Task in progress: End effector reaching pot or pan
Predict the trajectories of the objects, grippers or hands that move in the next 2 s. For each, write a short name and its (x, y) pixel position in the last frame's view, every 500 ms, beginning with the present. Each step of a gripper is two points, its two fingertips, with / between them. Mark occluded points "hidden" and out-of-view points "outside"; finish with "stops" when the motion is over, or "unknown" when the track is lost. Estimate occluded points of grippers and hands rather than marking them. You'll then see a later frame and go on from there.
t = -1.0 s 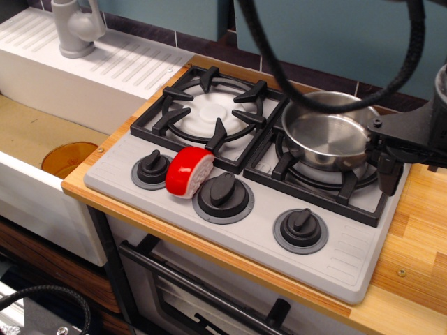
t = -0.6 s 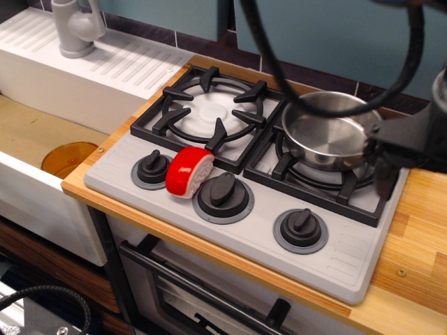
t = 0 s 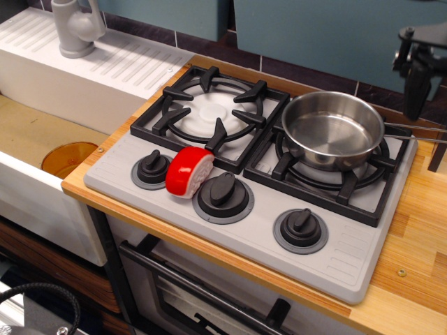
black robot gripper: (412, 120)/(446, 136) (394, 108)/(440, 124) (344, 84)/(409, 98) (298, 101)/(359, 117) (283, 100)/(341, 116)

